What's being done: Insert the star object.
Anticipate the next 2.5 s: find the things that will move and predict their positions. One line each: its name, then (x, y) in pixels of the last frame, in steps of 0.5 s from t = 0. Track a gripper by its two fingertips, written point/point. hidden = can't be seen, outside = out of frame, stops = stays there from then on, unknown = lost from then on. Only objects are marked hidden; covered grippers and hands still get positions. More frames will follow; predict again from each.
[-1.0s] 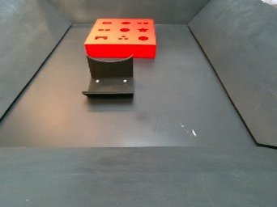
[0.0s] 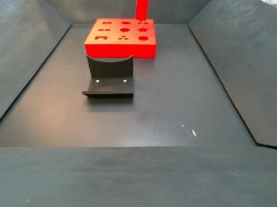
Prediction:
red star peg: (142, 5) (139, 10) (140, 12) (143, 14) (145, 16) (146, 18)
robot gripper: outside (135, 3)/(145, 4) (135, 5)/(146, 6) (139, 7)/(149, 8) (141, 9)/(151, 10) (142, 11)/(152, 12)

